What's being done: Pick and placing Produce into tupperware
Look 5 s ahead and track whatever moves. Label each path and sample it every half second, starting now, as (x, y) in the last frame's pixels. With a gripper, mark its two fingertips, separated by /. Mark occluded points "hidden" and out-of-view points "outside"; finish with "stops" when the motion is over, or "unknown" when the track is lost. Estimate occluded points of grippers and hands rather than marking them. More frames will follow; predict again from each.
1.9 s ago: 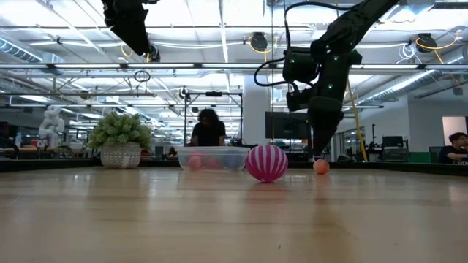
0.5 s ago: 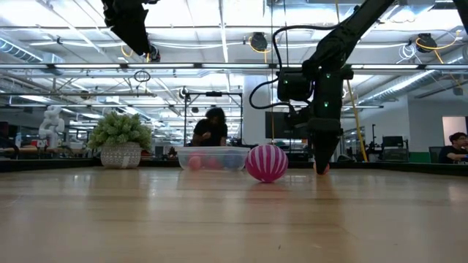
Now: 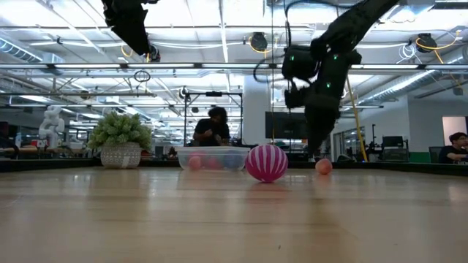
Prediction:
small orange fruit: (324, 167) (323, 167) (325, 167) (329, 167) (329, 167) (313, 153) (275, 119) (242, 95) (236, 112) (230, 128) (226, 136)
robot's right gripper: (318, 148)/(319, 149) (315, 138)/(316, 139) (327, 155)/(328, 155) (334, 169)/(334, 169) (338, 170)/(338, 169) (336, 165)/(336, 165) (301, 139)/(302, 140) (240, 92)/(241, 94) (229, 103)/(230, 104) (234, 129)/(235, 130) (225, 131)/(226, 132)

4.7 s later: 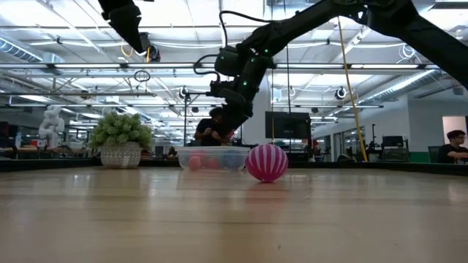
small orange fruit: (227, 134) (225, 137) (223, 139) (221, 142) (223, 150) (224, 153) (223, 158) (223, 160) stops
robot's left gripper: (138, 50)/(142, 54) (138, 50)/(143, 54) (138, 50)/(143, 54) (138, 50)/(143, 54) (138, 50)/(143, 54) (138, 50)/(143, 54) (138, 50)/(143, 54) (138, 50)/(143, 54) (141, 53)/(145, 52) (191, 40)/(189, 21) (242, 116)/(246, 110)
robot's right gripper: (232, 133)/(234, 133) (221, 129)/(223, 130) (223, 138)/(225, 138) (224, 139)/(226, 140) (225, 141)/(227, 142) (226, 146)/(228, 147) (225, 146)/(228, 146) (220, 134)/(223, 135) (264, 61)/(265, 65) (319, 25)/(320, 31) (338, 48)/(338, 52)

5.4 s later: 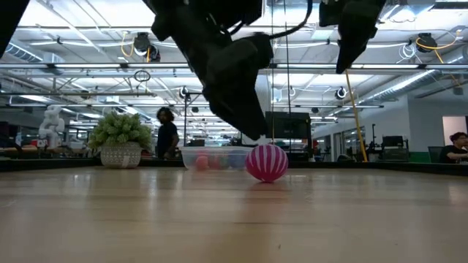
pink striped ball: (266, 163) (266, 163) (264, 163) (260, 163) (258, 162) (260, 162) (253, 154) (232, 134) (211, 114) (215, 129) (214, 153)
robot's left gripper: (257, 135)/(264, 130) (260, 152)/(268, 146) (262, 161)/(270, 157) (261, 172)/(269, 169) (258, 178)/(266, 176) (258, 177)/(265, 175) (272, 160)/(280, 155) (232, 115)/(236, 120) (207, 121)/(213, 123) (213, 124)/(220, 125) (212, 127)/(220, 128)
robot's right gripper: (340, 66)/(339, 70) (330, 63)/(330, 67) (328, 63)/(328, 66) (326, 62)/(326, 65) (325, 61)/(325, 65) (324, 61)/(324, 65) (323, 60)/(323, 64) (323, 60)/(323, 64) (325, 61)/(325, 65) stops

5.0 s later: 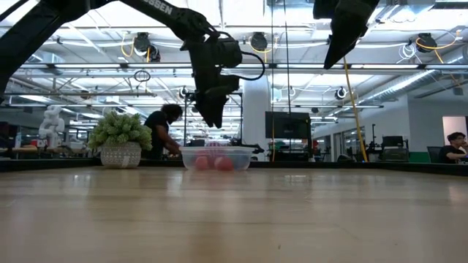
robot's left gripper: (212, 127)/(220, 128) (200, 104)/(208, 107) outside outside outside (102, 12)/outside (92, 22)/outside (100, 43)/(78, 7) (109, 79)/(95, 52) (112, 78)/(98, 51) (113, 71)/(97, 44)
robot's right gripper: (328, 62)/(327, 66) (328, 62)/(327, 66) (327, 62)/(326, 66) (331, 44)/(331, 49) outside/(380, 7) (374, 33)/(371, 44) (394, 16)/(387, 32) (389, 24)/(376, 41) (369, 55)/(362, 66) (360, 77)/(355, 86) (371, 73)/(360, 82)

